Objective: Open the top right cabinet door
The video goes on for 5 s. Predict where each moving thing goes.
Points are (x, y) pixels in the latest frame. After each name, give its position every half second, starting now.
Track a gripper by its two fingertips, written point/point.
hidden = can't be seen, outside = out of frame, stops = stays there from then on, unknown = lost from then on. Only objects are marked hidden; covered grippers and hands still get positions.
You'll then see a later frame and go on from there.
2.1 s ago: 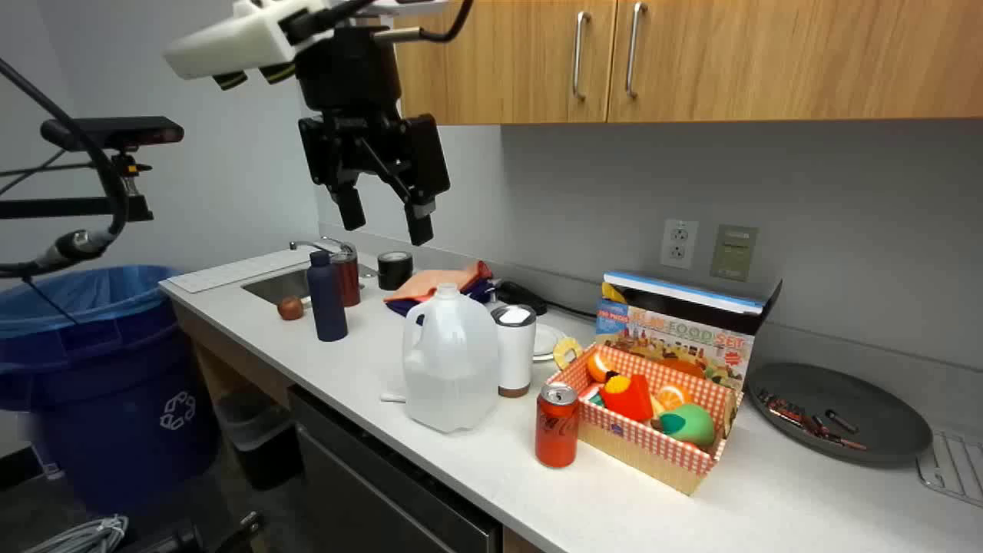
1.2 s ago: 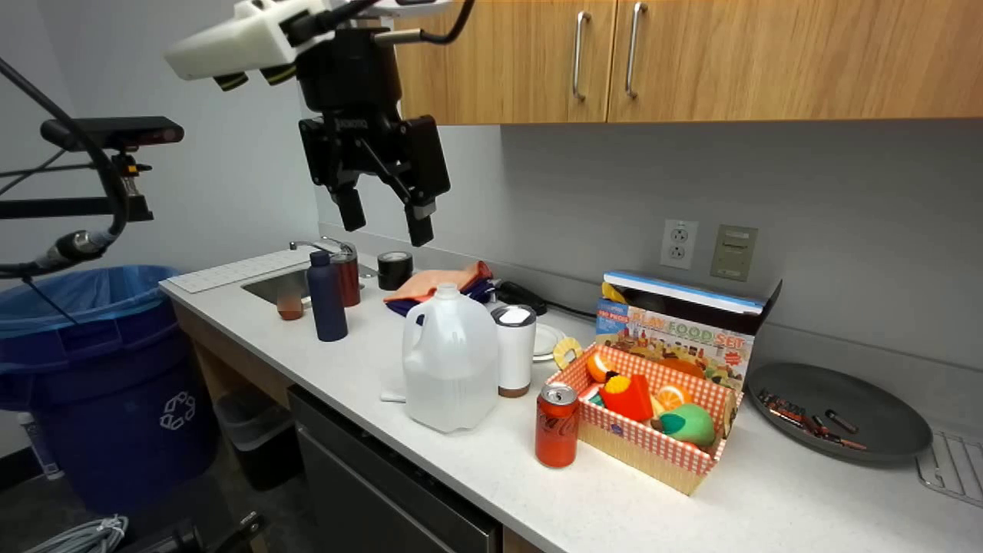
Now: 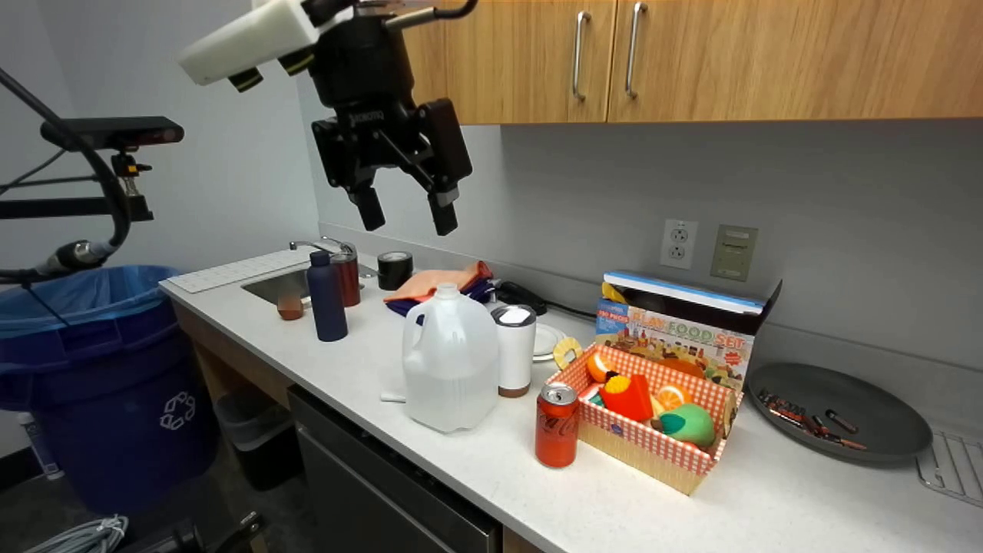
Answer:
black robot gripper: (375, 227)/(447, 232) (387, 219)/(458, 221) (399, 210)/(470, 210) (411, 205)/(482, 203) (422, 200)/(493, 195) (462, 196)/(525, 185) (504, 196)/(562, 181) (503, 175)/(561, 155) (503, 134)/(562, 105) (532, 109)/(591, 73) (561, 84)/(620, 40)

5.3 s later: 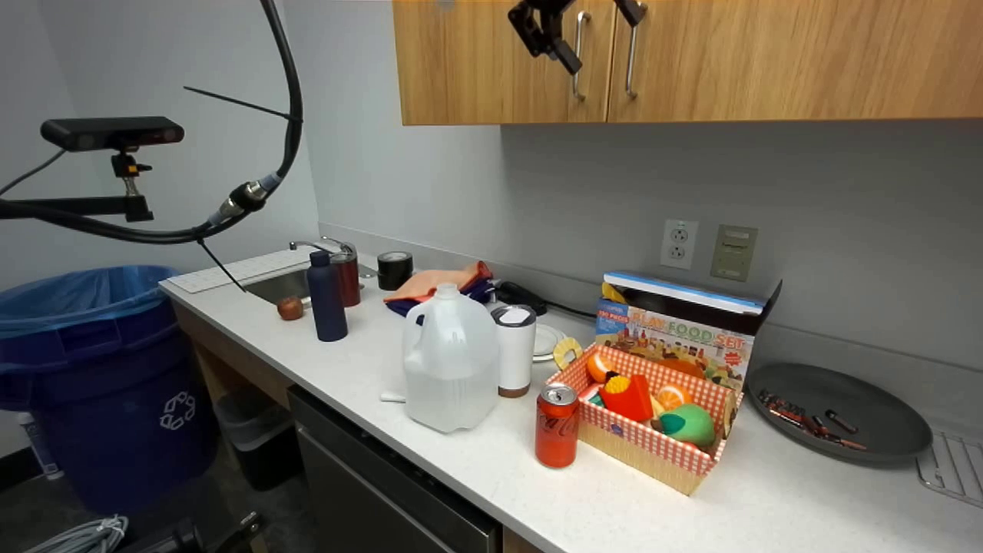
black robot gripper: (576, 71)/(636, 23) (585, 55)/(636, 28) (593, 40)/(637, 32) (597, 29)/(636, 35) (591, 29)/(631, 34) (584, 29)/(627, 34) outside outside outside (430, 6)/(465, 41) outside

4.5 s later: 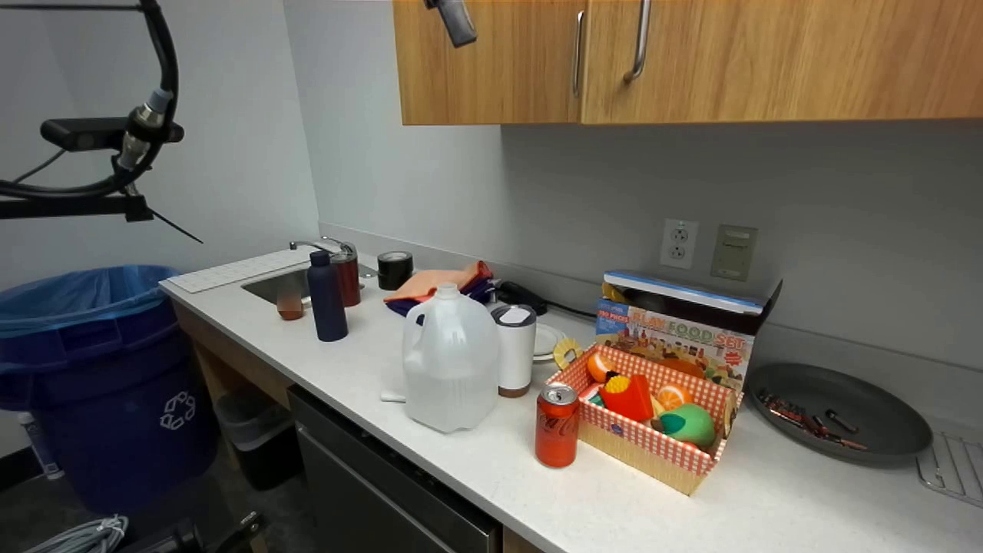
wooden cabinet door with metal handle: (783, 60) (783, 60) (783, 60) (784, 60) (795, 60) (831, 60) (863, 60) (866, 60) (867, 60) hidden hidden

